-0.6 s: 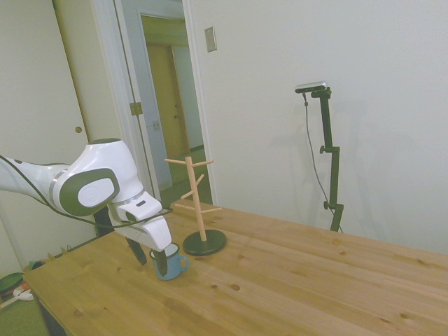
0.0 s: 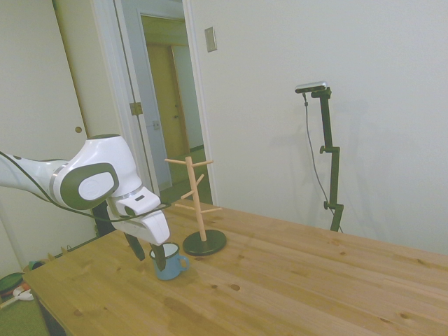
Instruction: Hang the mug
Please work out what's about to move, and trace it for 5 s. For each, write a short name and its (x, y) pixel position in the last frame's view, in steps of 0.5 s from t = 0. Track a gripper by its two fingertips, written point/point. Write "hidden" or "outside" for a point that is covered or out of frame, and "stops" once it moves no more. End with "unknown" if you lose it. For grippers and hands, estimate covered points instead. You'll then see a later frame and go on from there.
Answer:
blue enamel mug: (167, 262) (167, 262) (167, 262) (167, 262) (167, 262) (167, 262) (167, 262) (167, 261) (167, 257) (166, 249) (166, 231)
gripper: (162, 266)/(143, 258) (161, 246)/(143, 241) (162, 247)/(145, 243) (162, 250)/(144, 248) (164, 252)/(146, 251) (164, 253)/(146, 252) (164, 254)/(148, 254) (162, 256)/(154, 256) (160, 257)/(159, 257) (156, 248)/(156, 248) (147, 225)/(147, 225)

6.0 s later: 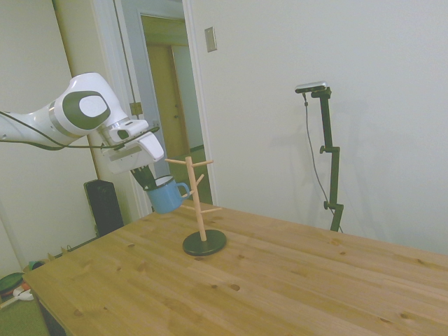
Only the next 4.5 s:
blue enamel mug: (166, 195) (167, 195) (168, 195) (167, 196) (166, 198) (167, 198) (171, 196) (174, 194) (183, 199) (196, 206)
gripper: (156, 195)/(156, 195) (161, 195)/(161, 195) (160, 196)/(159, 196) (157, 194)/(157, 194) (156, 198)/(156, 198) (157, 199)/(157, 199) (161, 196)/(161, 196) (166, 195)/(166, 195) (166, 194)/(166, 194) (170, 195)/(168, 195)

